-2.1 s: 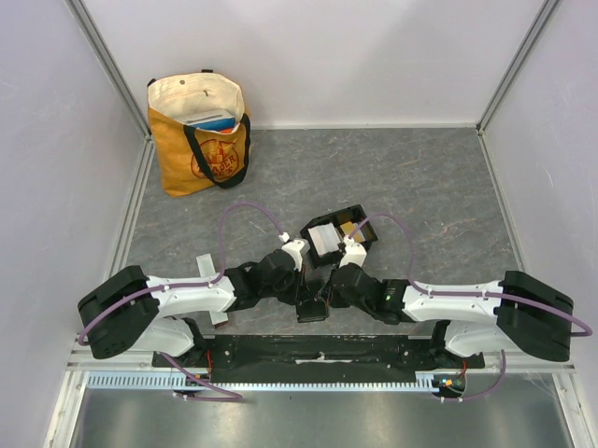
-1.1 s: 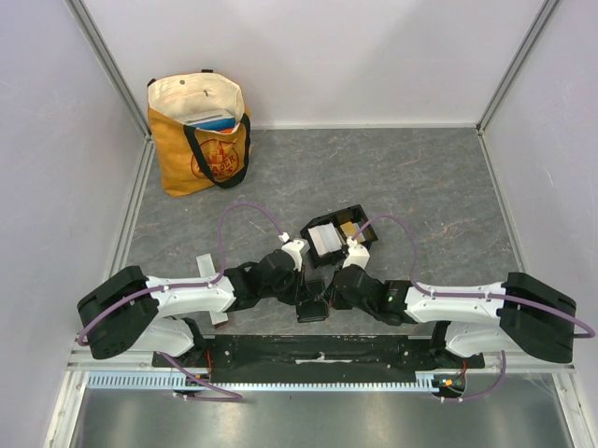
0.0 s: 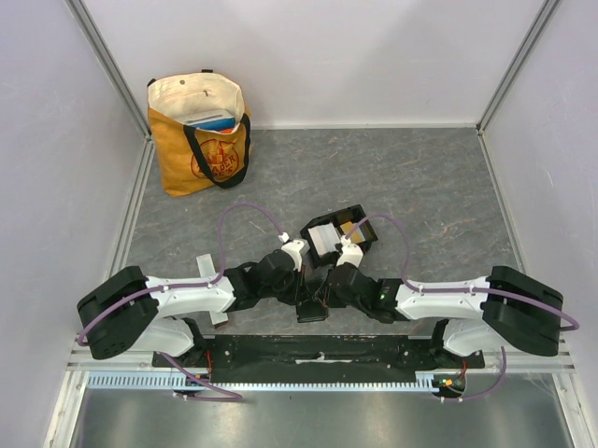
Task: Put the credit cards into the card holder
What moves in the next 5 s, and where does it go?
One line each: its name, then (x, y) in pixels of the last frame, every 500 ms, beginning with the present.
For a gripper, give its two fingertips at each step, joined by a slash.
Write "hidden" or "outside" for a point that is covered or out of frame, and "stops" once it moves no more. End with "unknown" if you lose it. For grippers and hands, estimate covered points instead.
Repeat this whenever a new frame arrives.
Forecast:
robot's left gripper: (310, 296)/(310, 296) (310, 296)/(310, 296) (310, 296)/(310, 296) (310, 296)/(310, 296) (309, 296)/(309, 296) (308, 296)/(308, 296) (302, 292)/(302, 292) (305, 292)/(305, 292) (305, 292)/(305, 292) (297, 289)/(307, 293) (269, 261)/(293, 262)
robot's right gripper: (317, 294)/(317, 294) (319, 294)/(319, 294) (321, 295)/(323, 295) (319, 298)/(321, 298) (316, 298)/(318, 298) (313, 296)/(315, 296) (314, 296)/(316, 296) (314, 295)/(315, 295) (314, 295)/(314, 295) (311, 292)/(324, 289) (352, 248)/(380, 251)

